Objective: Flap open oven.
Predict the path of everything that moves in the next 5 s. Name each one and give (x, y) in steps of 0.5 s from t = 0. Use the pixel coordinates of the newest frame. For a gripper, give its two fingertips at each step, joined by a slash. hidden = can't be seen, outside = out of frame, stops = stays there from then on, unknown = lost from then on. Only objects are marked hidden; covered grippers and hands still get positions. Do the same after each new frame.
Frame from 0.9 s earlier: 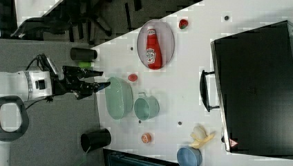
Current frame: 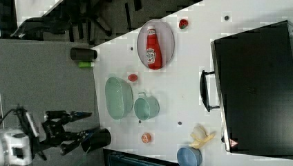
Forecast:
oven door with black handle: (214, 90) (214, 90) (214, 90) (214, 90) (214, 90) (214, 90) (214, 90) (214, 90) (210, 90) stops
black robot gripper: (92, 114)/(99, 128) (109, 115)/(112, 123) (128, 112)/(131, 116) (163, 106)/(167, 109) (185, 101)/(190, 102) (198, 97)/(202, 97) (211, 93)/(214, 92) (212, 93)/(214, 93) (202, 92)/(204, 91) (200, 92)/(201, 92) (199, 93)/(198, 93)

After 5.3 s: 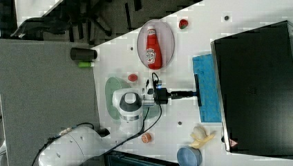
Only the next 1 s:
black robot gripper: (198, 94)/(196, 94) (170, 91)/(170, 92) (142, 87)/(144, 90)

